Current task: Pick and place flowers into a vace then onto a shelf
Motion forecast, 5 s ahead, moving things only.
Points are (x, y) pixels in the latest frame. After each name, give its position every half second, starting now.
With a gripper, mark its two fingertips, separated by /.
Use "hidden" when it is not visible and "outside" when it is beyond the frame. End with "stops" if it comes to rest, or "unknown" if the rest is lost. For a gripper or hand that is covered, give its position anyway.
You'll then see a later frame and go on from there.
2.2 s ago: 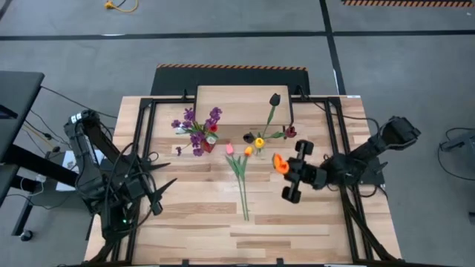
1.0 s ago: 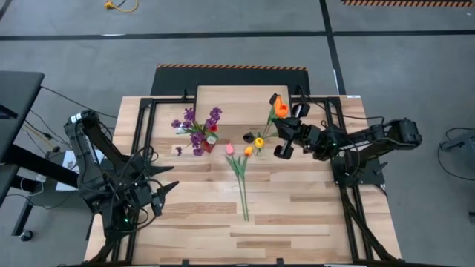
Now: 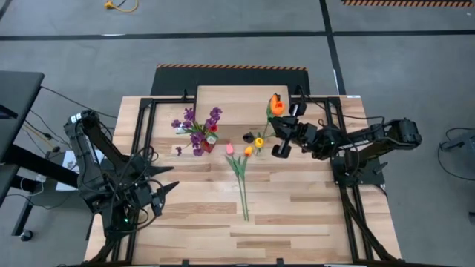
orange tulip: (272, 118) (269, 116) (269, 115) (269, 112) (268, 110) (267, 111) (266, 111) (262, 114) (260, 116) stops
robot's right gripper: (270, 117)/(270, 116) (267, 115)/(267, 114) (266, 116)/(267, 114) (266, 114)/(268, 111) (266, 112)/(267, 110) (265, 111)/(267, 109) (265, 109)/(267, 107) (265, 110)/(266, 107) (261, 113)/(262, 110) (259, 118)/(264, 111) (259, 121)/(267, 113)

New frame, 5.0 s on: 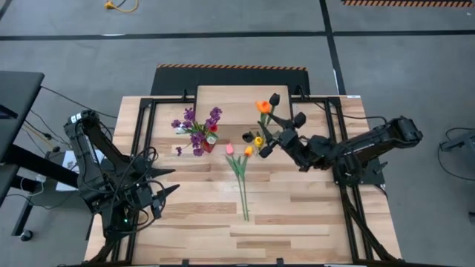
orange tulip: (262, 118) (260, 126) (260, 134) stops
robot's left gripper: (176, 171)/(180, 184) (176, 171)/(180, 184) (176, 172)/(180, 186) (177, 173)/(180, 186) (177, 173)/(181, 186) (178, 176)/(180, 190) (177, 174)/(181, 188) (178, 176)/(182, 190) (179, 179)/(182, 193) stops
robot's right gripper: (259, 121)/(267, 113) (257, 126)/(264, 118) (262, 134)/(267, 126) (272, 139)/(275, 129) (284, 176)/(283, 168) (280, 193)/(282, 186) (263, 198)/(268, 194) (247, 200)/(252, 197) (242, 194)/(246, 191) stops

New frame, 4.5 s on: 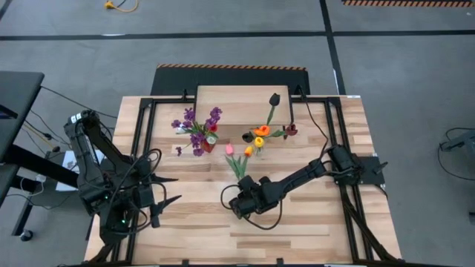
yellow-orange tulip: (244, 175) (241, 175) (239, 174) (239, 174) (238, 174) (238, 174) (238, 174) (238, 174) (232, 179) (218, 202) (207, 251)
pink tulip: (237, 174) (235, 174) (234, 175) (233, 175) (233, 174) (233, 174) (233, 174) (232, 175) (226, 178) stops
robot's right gripper: (242, 193)/(247, 190) (244, 192)/(246, 190) (243, 190)/(245, 189) (242, 190)/(245, 188) (241, 190)/(243, 188) (241, 189)/(243, 188) (241, 189)/(243, 187) (243, 188)/(244, 187) (243, 187)/(243, 187) (236, 206)/(236, 206) (236, 247)/(236, 247)

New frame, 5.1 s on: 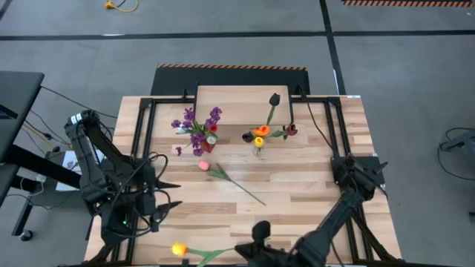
yellow-orange tulip: (206, 254) hidden hidden (241, 235) (235, 229) (205, 216) (200, 220) (199, 217) (199, 214) (200, 210) (204, 209)
robot's left gripper: (181, 187)/(182, 201) (192, 222)/(186, 238) (198, 215)/(193, 232) (199, 219)/(193, 236) (203, 212)/(199, 228) (209, 217)/(205, 232) (213, 207)/(209, 222) (213, 210)/(208, 225) (214, 210)/(209, 225) (215, 214)/(214, 216) (218, 213)/(218, 213)
robot's right gripper: (236, 247)/(236, 247) (213, 261)/(213, 261) (218, 238)/(218, 238) (260, 228)/(260, 228) (243, 226)/(243, 226) (219, 221)/(219, 220) (219, 221)/(219, 221) (218, 220)/(218, 220) (217, 215)/(217, 215) stops

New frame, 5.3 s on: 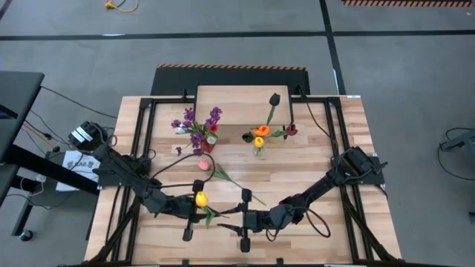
yellow-orange tulip: (209, 210) (212, 211) (213, 210) (214, 209) (214, 207) (215, 205) (216, 203) (224, 205) (256, 219) (298, 170) (288, 146)
robot's left gripper: (221, 213)/(221, 213) (222, 214)/(222, 214) (222, 213)/(222, 213) (223, 213)/(223, 213) (223, 211)/(223, 211) (223, 211)/(223, 211) (224, 209)/(223, 212) (222, 205)/(221, 216) (208, 208)/(207, 219) (200, 213)/(197, 224) (173, 192)/(168, 204)
robot's right gripper: (217, 221)/(217, 211) (219, 225)/(219, 215) (221, 211)/(223, 204) (217, 212)/(219, 204) (215, 215)/(216, 207) (215, 210)/(215, 209) (215, 210)/(215, 210) (222, 209)/(222, 209) (251, 218)/(251, 218) (288, 176)/(288, 176) (282, 150)/(282, 150)

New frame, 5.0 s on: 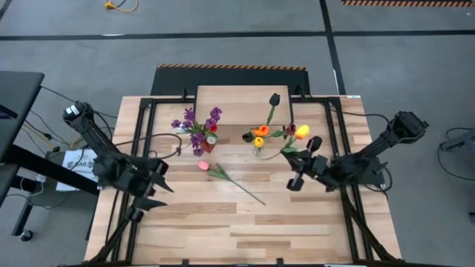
yellow-orange tulip: (288, 146) (281, 137) (278, 128) (274, 128) (274, 128) (272, 132) (269, 135) (267, 136) (266, 137) (266, 140) (266, 142)
robot's right gripper: (282, 150)/(282, 150) (275, 139)/(275, 139) (272, 129)/(272, 129) (268, 130)/(270, 128) (267, 132)/(270, 129) (265, 136)/(272, 129) (259, 146)/(268, 135) (266, 146)/(274, 135) (268, 158)/(273, 145) (271, 180)/(275, 165) (253, 200)/(258, 188)

